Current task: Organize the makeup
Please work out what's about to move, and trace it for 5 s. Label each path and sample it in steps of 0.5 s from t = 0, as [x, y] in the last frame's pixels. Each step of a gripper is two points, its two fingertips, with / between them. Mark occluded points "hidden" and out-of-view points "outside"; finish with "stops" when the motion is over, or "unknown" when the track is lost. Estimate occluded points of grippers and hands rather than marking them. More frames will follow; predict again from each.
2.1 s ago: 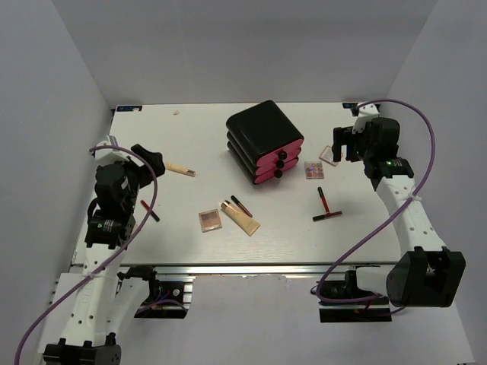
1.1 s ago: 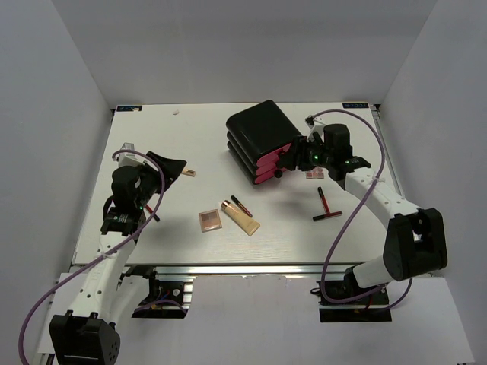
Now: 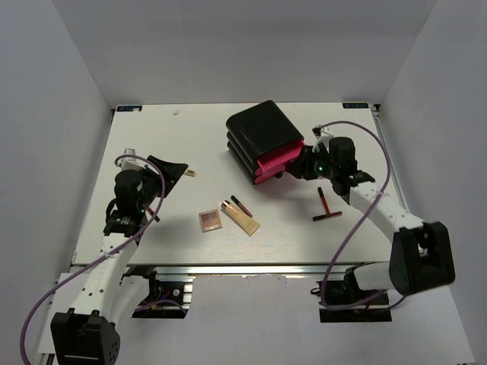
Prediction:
pink drawer with black knob: [276, 148] [282, 158] [286, 165] stops
large beige tube: [241, 218] [241, 218] [241, 218] [241, 219] [241, 216] [251, 187] [283, 164] [287, 161] [289, 176] stops
robot's left gripper: [178, 176]/[186, 165] [205, 185]/[213, 176] [218, 197]/[228, 188] [225, 212]/[236, 204] [228, 214]/[235, 209] [238, 168]/[247, 167] [287, 145]/[295, 151] [291, 138]/[302, 149] [280, 134]/[280, 134] [166, 172]/[172, 155] [175, 175]/[180, 163]
robot's right gripper: [286, 168]/[292, 167] [293, 182]/[299, 181] [294, 190]/[307, 188] [297, 190]/[312, 186] [300, 186]/[316, 183] [310, 176]/[312, 175] [317, 170]/[322, 169] [317, 169]/[325, 167] [316, 171]/[324, 169] [303, 187]/[314, 177] [304, 187]/[316, 177]

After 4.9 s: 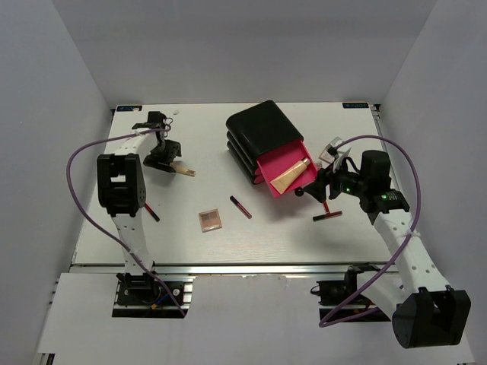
black drawer organizer: [264, 141] [264, 141] [264, 141] [264, 141] [264, 141] [264, 141] [263, 140] [256, 134] stops
pink drawer with black knob: [287, 167] [287, 167] [287, 167] [287, 167] [287, 167] [287, 167] [285, 165] [272, 144] [262, 130] stops
pink drawer with black knob: [269, 146] [269, 146] [269, 146] [269, 146] [269, 146] [269, 146] [268, 145] [261, 140] stops
pink drawer with black knob: [267, 155] [267, 155] [267, 155] [267, 155] [267, 155] [267, 155] [266, 154] [259, 149] stops
large beige tube: [289, 176] [289, 176] [289, 176] [289, 176] [290, 177] [290, 177] [289, 175] [280, 159] hidden hidden hidden
slim beige tube: [180, 169] [181, 174] [235, 150] [290, 145] [289, 165] [288, 167] [287, 164] [277, 151] hidden hidden hidden
robot's left gripper: [174, 172]/[179, 158] [181, 176]/[182, 174] [235, 146]/[237, 146] [289, 146]/[292, 148] [282, 150]/[292, 159] [240, 103]/[263, 106] [230, 98]/[249, 97] [234, 106]/[250, 107] [234, 108]/[251, 109] [238, 112]/[254, 112] [237, 112]/[254, 112]
robot's right gripper: [304, 187]/[315, 178] [304, 188]/[316, 178] [311, 182]/[311, 182] [313, 179]/[313, 179] [309, 186]/[314, 182] [310, 211]/[310, 211] [303, 190]/[303, 190] [290, 161]/[290, 161] [280, 147]/[281, 145] [273, 166]/[287, 152] [273, 160]/[280, 155]

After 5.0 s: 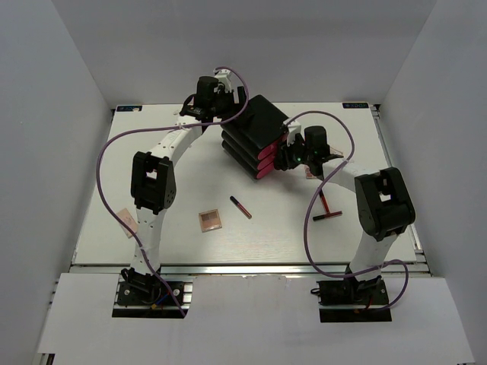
pink drawer with black knob: [261, 141] [261, 141] [271, 157] [275, 163] stops
red lip gloss with black cap: [323, 200] [323, 200] [323, 200] [323, 200] [323, 200] [323, 200] [323, 200] [324, 198] [325, 181] hidden hidden
robot's left gripper: [237, 112]/[254, 112] [237, 112]/[254, 112] [235, 112]/[251, 111] [218, 103]/[235, 99] [192, 154]/[200, 147] [176, 193]/[195, 180] [157, 195]/[178, 180] [147, 205]/[167, 188] [132, 214]/[148, 194] [136, 218]/[149, 200] [141, 219]/[152, 204]
robot's right gripper: [273, 161]/[281, 156] [274, 159]/[280, 155] [285, 183]/[292, 178] [293, 191]/[307, 175] [332, 171]/[343, 165] [327, 177]/[342, 173] [320, 198]/[329, 195] [320, 198]/[325, 196] [324, 190]/[326, 189] [292, 166]/[292, 163] [279, 173]/[276, 156]

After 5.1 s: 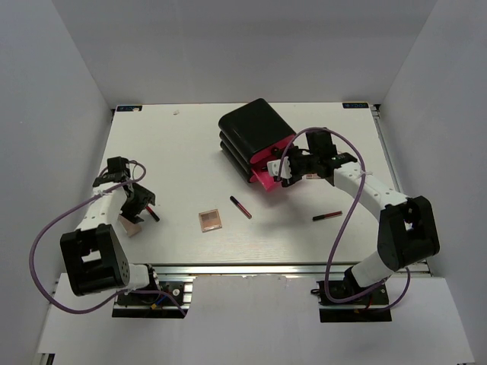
red lip gloss with black cap: [150, 211] [150, 211] [153, 204] [235, 161] [271, 166] [277, 173] [279, 177] stops
dark red lip gloss with black cap: [327, 216] [327, 216] [327, 216] [327, 216] [327, 216] [327, 216] [327, 216] [327, 215] [327, 212] [311, 186] [283, 172]
robot's left gripper: [142, 219]/[152, 205] [150, 217]/[158, 208] [156, 208]/[157, 206] [236, 160]/[238, 160] [284, 163]/[286, 165] [270, 160]/[279, 168] [269, 158]/[272, 159] [218, 173]/[230, 165] [227, 196]/[236, 185] [234, 197]/[242, 183] [237, 206]/[245, 192]
robot's right gripper: [279, 173]/[276, 156] [285, 160]/[290, 142] [305, 160]/[310, 152] [321, 158]/[321, 158] [322, 179]/[334, 167] [320, 201]/[330, 182] [330, 232]/[327, 211] [325, 224]/[322, 207] [321, 213]/[320, 211] [312, 184]/[312, 181] [279, 173]/[278, 170]

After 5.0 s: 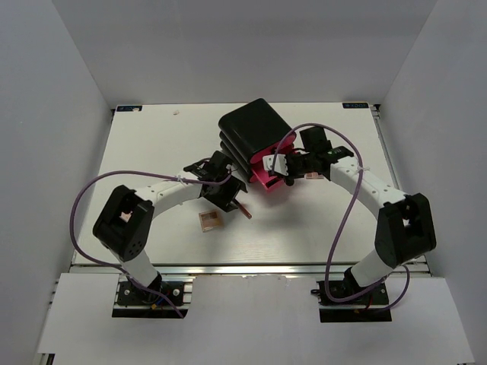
pink drawer with black knob: [275, 163] [275, 163] [275, 163] [275, 163] [275, 163] [276, 164] [276, 165] [276, 165] [276, 164] [267, 150] [262, 143]
rose lip gloss with black cap: [240, 207] [241, 206] [241, 205] [240, 192] [251, 157] [279, 170] hidden [274, 173] [274, 172] [269, 166] hidden
robot's left gripper: [237, 207]/[246, 193] [241, 216]/[250, 204] [244, 215]/[246, 213] [244, 199]/[246, 197] [260, 162]/[262, 162] [276, 172]/[278, 174] [277, 157]/[279, 159] [201, 95]/[216, 91] [228, 112]/[243, 110] [226, 118]/[240, 116] [226, 116]/[240, 114]
robot's right gripper: [278, 172]/[278, 169] [279, 169]/[278, 155] [286, 163]/[290, 147] [297, 163]/[302, 149] [307, 156]/[312, 149] [316, 161]/[324, 151] [315, 170]/[319, 164] [305, 202]/[305, 198] [294, 188]/[293, 181] [281, 169]/[281, 154] [281, 177]/[285, 167]

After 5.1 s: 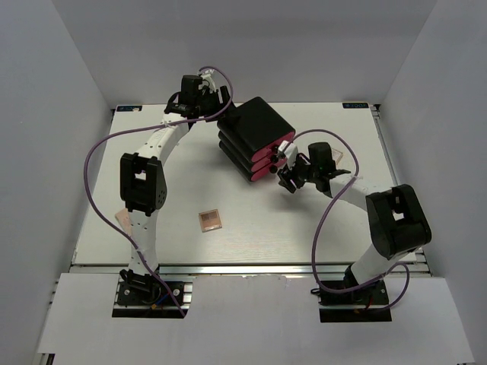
pink drawer with black knob: [259, 151] [259, 150] [259, 148] [260, 147] [260, 147] [262, 148] [269, 155] [275, 160] stops
robot's left gripper: [226, 116]/[240, 114] [227, 117]/[240, 114] [225, 115]/[239, 112] [226, 115]/[239, 112] [226, 116]/[240, 112] [227, 116]/[240, 112] [226, 117]/[240, 113] [219, 113]/[234, 108] [177, 104]/[195, 95] [202, 153]/[215, 149] [229, 167]/[246, 168]
robot's right gripper: [279, 182]/[288, 170] [270, 172]/[282, 170] [267, 165]/[276, 165] [269, 167]/[274, 167] [269, 165]/[278, 166] [272, 163]/[277, 163] [280, 171]/[285, 171] [281, 181]/[291, 179] [313, 165]/[329, 150] [315, 158]/[331, 155] [340, 147]/[353, 133]

